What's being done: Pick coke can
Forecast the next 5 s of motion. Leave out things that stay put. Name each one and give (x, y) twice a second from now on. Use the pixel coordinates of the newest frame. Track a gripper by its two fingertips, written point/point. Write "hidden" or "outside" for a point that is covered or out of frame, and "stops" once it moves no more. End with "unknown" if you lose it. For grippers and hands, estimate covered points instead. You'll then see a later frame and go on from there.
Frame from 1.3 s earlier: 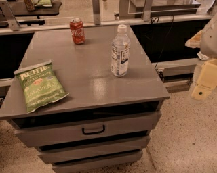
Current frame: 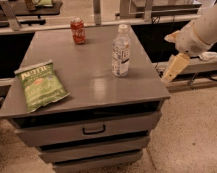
clear plastic bottle: (120, 52) (120, 52) (120, 52) (120, 52) (120, 52) (120, 52) (120, 52) (120, 52) (120, 52) (118, 53) (115, 55)
robot gripper: (164, 81)/(165, 39) (148, 68)/(151, 29) (132, 55)/(137, 20) (119, 46)/(127, 18) (103, 45)/(119, 21) (96, 46)/(114, 25) (91, 47)/(109, 27) (88, 47)/(105, 28) (84, 45)/(102, 25) (77, 43)/(98, 21) (73, 41)/(95, 20)

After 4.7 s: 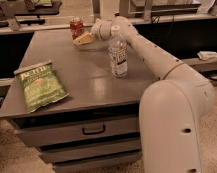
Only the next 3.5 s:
red Coca-Cola can: (77, 31) (77, 31) (78, 30) (79, 29) (80, 27) (79, 24) (78, 20) (77, 18)
clear plastic bottle: (118, 53) (114, 56) (107, 62) (100, 70) (93, 78) stops
robot gripper: (74, 42)/(96, 20) (73, 41)/(95, 20) (73, 39)/(92, 21) (75, 35)/(87, 23) (77, 32)/(82, 25) (77, 29)/(82, 22) (76, 25)/(81, 18) (75, 23)/(81, 16)

